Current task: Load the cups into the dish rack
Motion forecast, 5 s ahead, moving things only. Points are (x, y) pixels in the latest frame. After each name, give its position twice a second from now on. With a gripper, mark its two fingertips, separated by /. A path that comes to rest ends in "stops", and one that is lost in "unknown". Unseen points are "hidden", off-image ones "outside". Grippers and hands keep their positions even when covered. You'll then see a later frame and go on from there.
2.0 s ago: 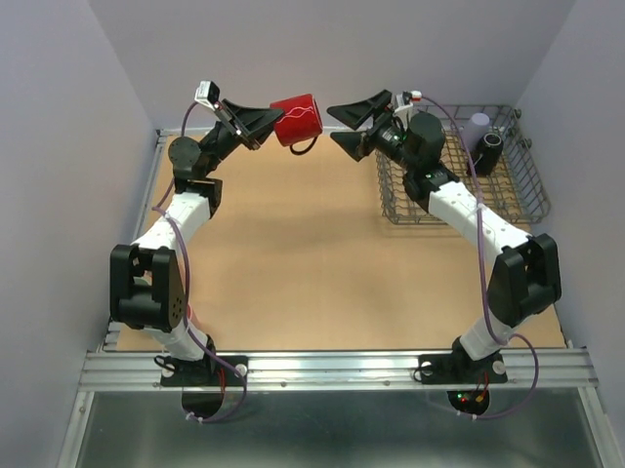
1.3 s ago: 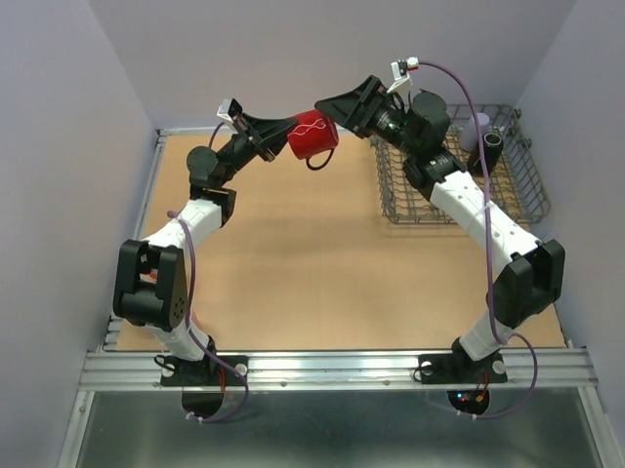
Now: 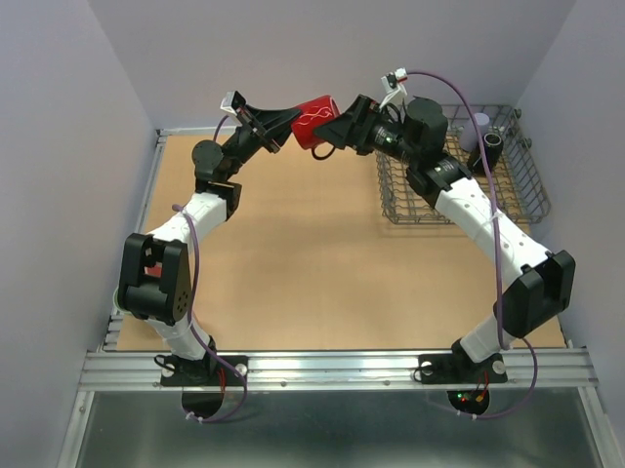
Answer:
red mug with black handle: (315, 124) (311, 115) (310, 110) (309, 111) (316, 115) (340, 105) (373, 117) (399, 152) (413, 178) stops
robot's left gripper: (300, 109)/(300, 108) (296, 102)/(296, 102) (293, 97)/(293, 97) (294, 99)/(293, 98) (299, 115)/(294, 110) (312, 140)/(298, 122) (294, 143)/(291, 124) (251, 136)/(265, 121) (231, 155)/(249, 144) (224, 161)/(243, 150) (224, 165)/(243, 154)
robot's right gripper: (313, 129)/(332, 133) (312, 112)/(326, 120) (305, 102)/(316, 112) (306, 103)/(316, 112) (306, 111)/(318, 121) (328, 99)/(340, 111) (390, 97)/(409, 111) (407, 140)/(434, 150) (406, 169)/(433, 178) (405, 166)/(431, 175) (399, 169)/(426, 177)

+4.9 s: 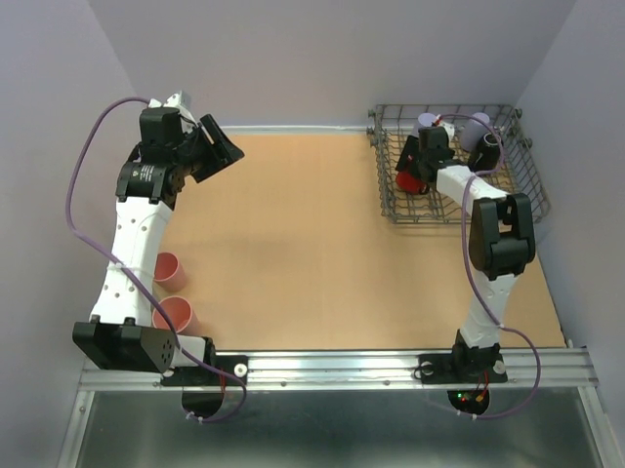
small pink cup: (170, 272) (170, 272) (170, 272) (170, 272) (170, 272) (170, 272) (170, 272) (171, 269) (205, 221) (303, 146) (347, 140)
robot's left gripper: (224, 164)/(242, 153) (221, 167)/(241, 155) (215, 174)/(234, 162) (198, 188)/(219, 175) (159, 234)/(179, 218) (148, 258)/(167, 241) (157, 261)/(173, 246) (176, 256)/(176, 256) (200, 214)/(200, 214) (298, 135)/(298, 135) (337, 122)/(337, 122)
robot's right gripper: (403, 166)/(429, 175) (397, 173)/(426, 181) (400, 160)/(430, 169) (405, 157)/(435, 168) (385, 160)/(412, 172) (371, 179)/(398, 190) (368, 180)/(396, 190) (369, 182)/(398, 192) (370, 169)/(399, 180) (358, 129)/(371, 148) (358, 113)/(360, 134)

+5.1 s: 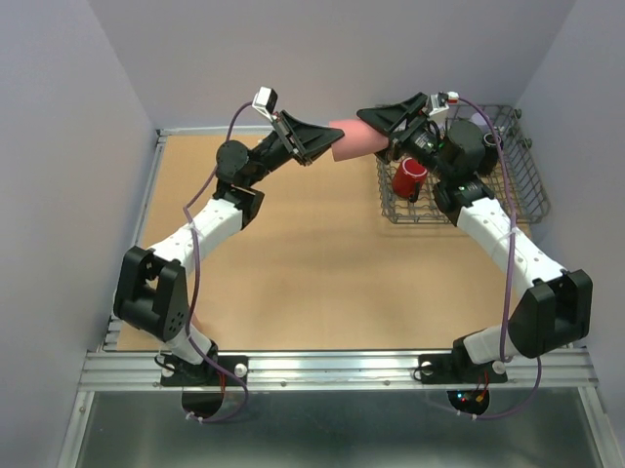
small pink cup: (358, 138) (351, 131) (351, 130) (381, 129) (417, 128) (436, 142) (441, 149) (440, 155) (437, 160) (432, 165) (429, 168)
robot's left gripper: (340, 128)/(340, 128) (335, 124)/(335, 124) (339, 123)/(339, 123) (341, 144)/(346, 135) (302, 166)/(313, 158) (284, 187)/(297, 180) (282, 194)/(294, 187) (280, 202)/(292, 195) (277, 203)/(290, 197) stops
robot's right gripper: (358, 111)/(359, 133) (360, 107)/(359, 129) (356, 115)/(356, 130) (373, 109)/(374, 126) (428, 108)/(439, 124) (439, 123)/(458, 136) (445, 132)/(465, 143) (442, 139)/(462, 150) (436, 148)/(456, 158) (427, 153)/(447, 161) (422, 148)/(450, 160)

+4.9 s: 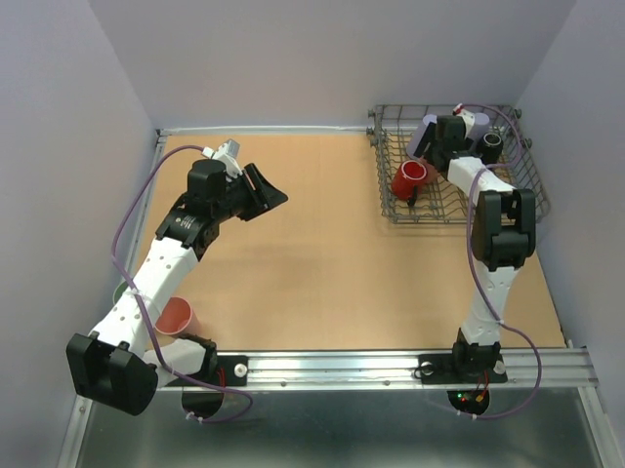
pale green cup: (136, 297) (136, 297) (136, 297) (136, 297) (136, 297) (136, 297) (136, 297) (137, 294) (176, 245) (251, 159) (284, 138)
robot's left gripper: (273, 202)/(286, 196) (268, 207)/(281, 200) (189, 232)/(204, 220) (152, 255)/(167, 240) (141, 275)/(156, 257) (139, 273)/(154, 253) (130, 287)/(143, 266) (147, 278)/(147, 278) (167, 232)/(167, 232) (266, 136)/(266, 136) (299, 111)/(299, 111)
robot's right gripper: (425, 152)/(449, 162) (426, 141)/(455, 153) (440, 128)/(469, 146) (402, 160)/(429, 176) (380, 176)/(407, 189) (377, 187)/(403, 200) (370, 196)/(397, 209) (369, 194)/(396, 206) (365, 158)/(391, 172) (356, 115)/(373, 136) (359, 97)/(360, 122)

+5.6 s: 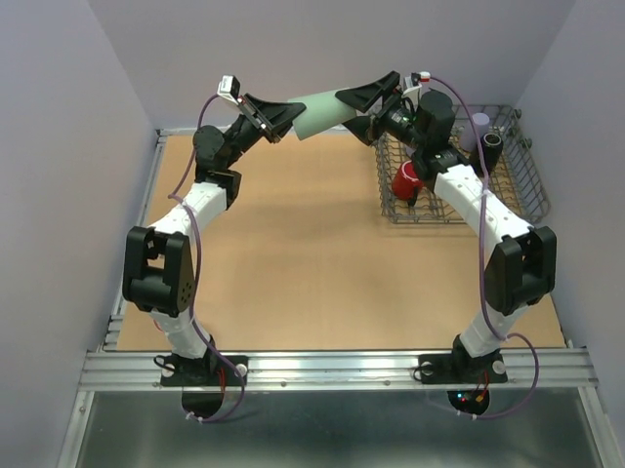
pale green cup: (323, 113) (328, 117) (332, 121) (393, 95) (405, 120) (401, 137) (405, 146) stops
robot's left gripper: (303, 104)/(303, 104) (313, 107)/(312, 107) (315, 123)/(312, 112) (273, 171)/(275, 159) (263, 192)/(269, 182) (263, 199)/(270, 190) (264, 204)/(271, 196) (263, 205)/(269, 197) (260, 209)/(267, 202) (242, 224)/(250, 217) (195, 258)/(206, 250)
robot's right gripper: (336, 95)/(340, 119) (333, 93)/(336, 110) (335, 96)/(340, 113) (396, 73)/(406, 89) (406, 98)/(425, 110) (400, 116)/(421, 123) (402, 128)/(424, 134) (401, 137)/(422, 142) (391, 131)/(420, 138) (408, 98)/(440, 110) (375, 160)/(406, 172)

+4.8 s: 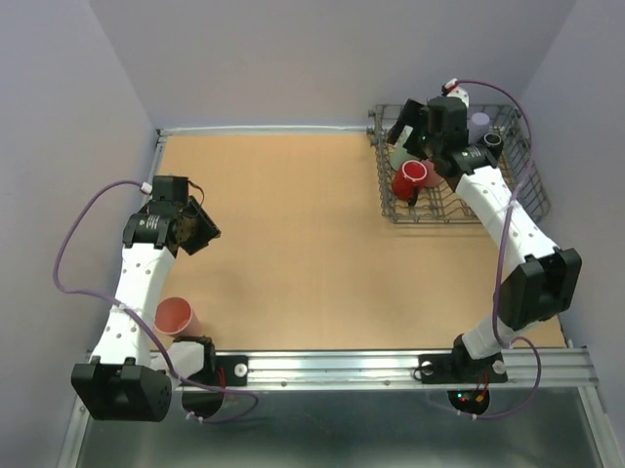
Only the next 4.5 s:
large pink cup: (177, 319) (177, 319) (177, 319) (177, 319) (177, 319) (177, 319) (177, 319) (177, 319) (175, 296) (253, 191)
robot's left gripper: (208, 242)/(218, 234) (191, 280)/(203, 269) (182, 294)/(197, 274) (192, 296)/(204, 275) (178, 292)/(189, 267) (151, 295)/(163, 268) (171, 313)/(182, 286) (175, 302)/(179, 294) (174, 279)/(174, 279) (236, 183)/(236, 183)
robot's right gripper: (390, 132)/(421, 145) (386, 166)/(417, 179) (385, 178)/(414, 190) (383, 187)/(413, 197) (383, 191)/(413, 200) (367, 202)/(398, 207) (365, 204)/(396, 210) (364, 205)/(395, 211) (361, 201)/(393, 206) (348, 153)/(374, 162)

